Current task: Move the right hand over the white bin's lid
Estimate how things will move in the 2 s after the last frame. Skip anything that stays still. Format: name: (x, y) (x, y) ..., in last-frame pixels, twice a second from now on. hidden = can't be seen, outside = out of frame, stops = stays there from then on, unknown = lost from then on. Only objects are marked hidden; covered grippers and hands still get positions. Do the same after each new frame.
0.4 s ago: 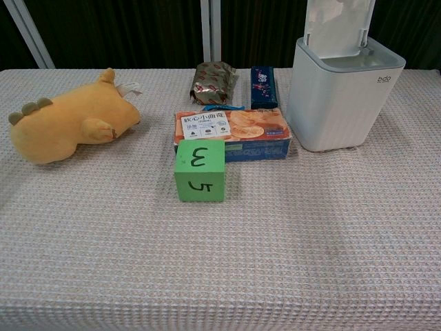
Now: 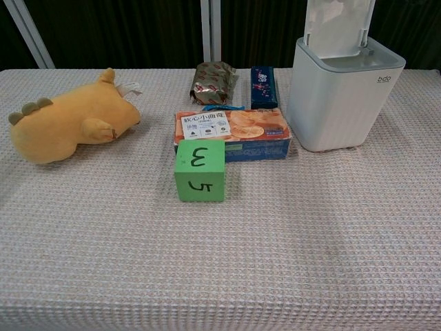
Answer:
white bin lid: (338, 22) (338, 22) (340, 24) (347, 42) (352, 52)

